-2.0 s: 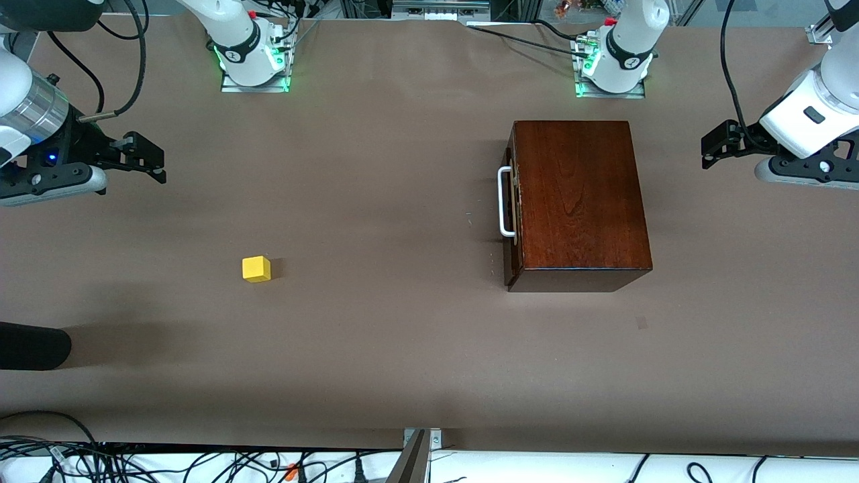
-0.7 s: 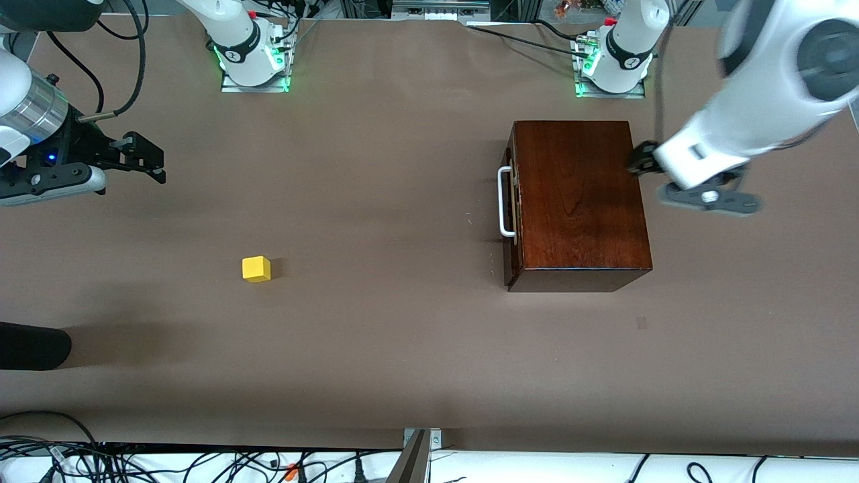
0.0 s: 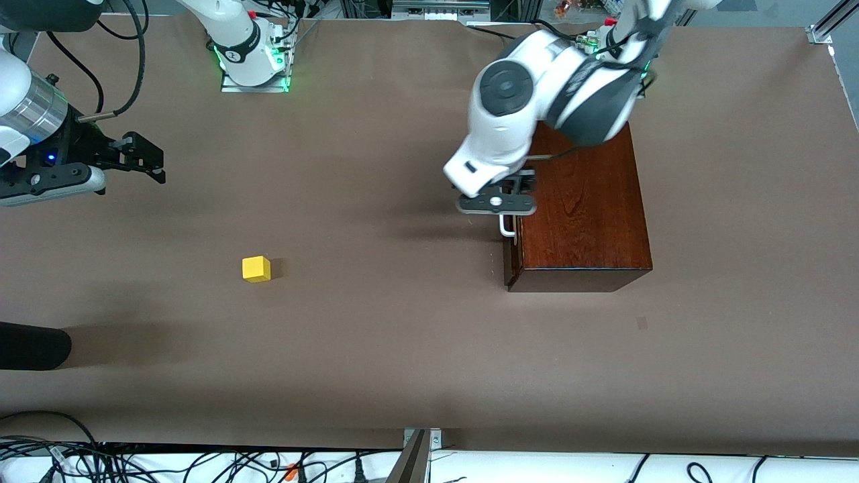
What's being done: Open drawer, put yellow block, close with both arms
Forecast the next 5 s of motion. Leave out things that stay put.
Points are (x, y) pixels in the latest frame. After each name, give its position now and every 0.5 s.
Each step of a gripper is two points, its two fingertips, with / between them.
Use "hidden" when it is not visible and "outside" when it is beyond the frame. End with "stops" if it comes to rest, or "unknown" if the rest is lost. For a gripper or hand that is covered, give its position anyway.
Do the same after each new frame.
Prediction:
wooden drawer with white handle: (572, 204) (572, 204) (572, 204) (572, 204) (572, 204) (572, 204) (572, 204) (571, 204) (568, 204) (547, 204) (538, 204)
robot's left gripper: (470, 192)/(513, 193) (457, 211)/(496, 211) (462, 216)/(500, 216) (462, 216)/(500, 215) (447, 212)/(484, 210) (453, 212)/(491, 208) (469, 214)/(506, 210) (469, 209)/(505, 206) (460, 210)/(496, 206) (438, 207)/(475, 203) (428, 204)/(465, 200)
robot's right gripper: (106, 190)/(161, 180) (106, 190)/(161, 180) (106, 190)/(161, 180) (106, 190)/(161, 180) (106, 190)/(161, 180) (106, 190)/(161, 180) (110, 199)/(165, 189) (145, 228)/(193, 218) (187, 257)/(230, 247) (223, 264)/(259, 256) (232, 271)/(267, 265)

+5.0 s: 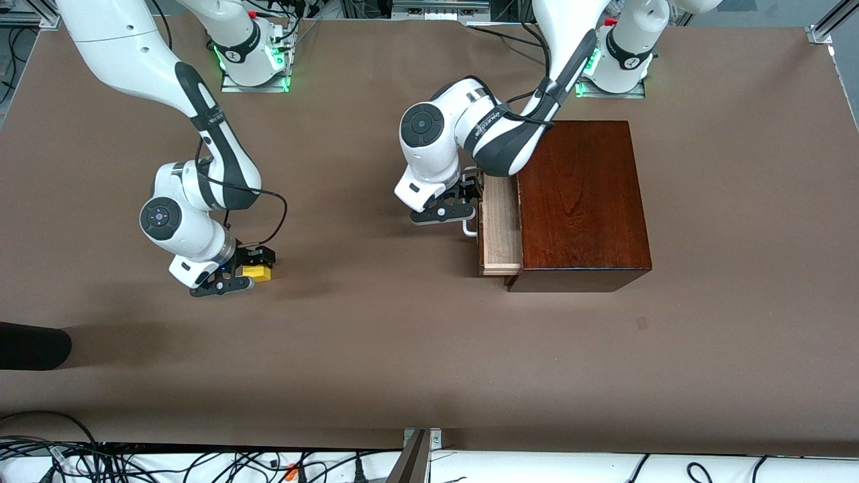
yellow block: (256, 268) (255, 272) (253, 275) (295, 261) (363, 236) (429, 205) (476, 175) (487, 177) (491, 183) (490, 191) (487, 196)
robot's left gripper: (428, 204)/(465, 200) (418, 204)/(455, 199) (435, 185)/(475, 182) (534, 191)/(584, 191) (651, 180)/(706, 183) (696, 189)/(750, 189) (708, 187)/(763, 187) stops
robot's right gripper: (233, 271)/(268, 265) (242, 271)/(264, 267) (242, 272)/(263, 269) (240, 279)/(262, 273) (306, 261)/(327, 247) (427, 207)/(442, 187) (471, 176)/(482, 156) (482, 185)/(489, 167) (487, 192)/(493, 174) (487, 199)/(490, 181) (485, 204)/(487, 186)

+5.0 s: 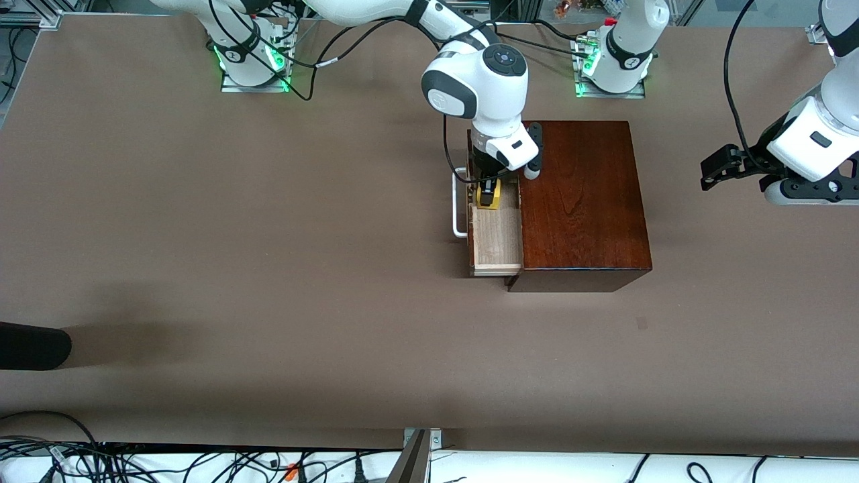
wooden drawer with white handle: (526, 204) (526, 204) (526, 204) (526, 204) (526, 204) (526, 204) (526, 204) (526, 204) (527, 204) (542, 204) (563, 204)
robot's left gripper: (704, 185)/(759, 186) (704, 185)/(759, 186) (704, 184)/(758, 185) (685, 165)/(735, 168) (605, 141)/(652, 160) (502, 136)/(533, 172) (429, 144)/(444, 183) (415, 164)/(416, 198) (448, 184)/(447, 219) (459, 182)/(456, 217) (488, 186)/(487, 222)
robot's right gripper: (485, 204)/(487, 186) (482, 212)/(484, 185) (464, 216)/(480, 179) (248, 246)/(293, 206) (139, 207)/(192, 185) (114, 179)/(168, 169) (125, 179)/(177, 172) (110, 177)/(164, 171) (92, 177)/(146, 172) (92, 176)/(146, 171) (96, 171)/(150, 166)

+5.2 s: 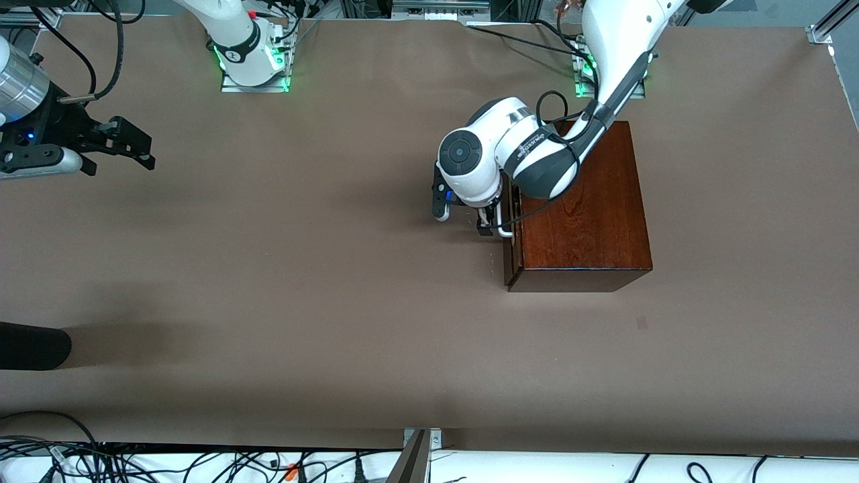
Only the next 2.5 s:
robot's left gripper: (492, 189)/(491, 225) (492, 190)/(491, 227) (479, 177)/(496, 216) (588, 182)/(627, 213) (697, 202)/(750, 218) (707, 167)/(761, 168)

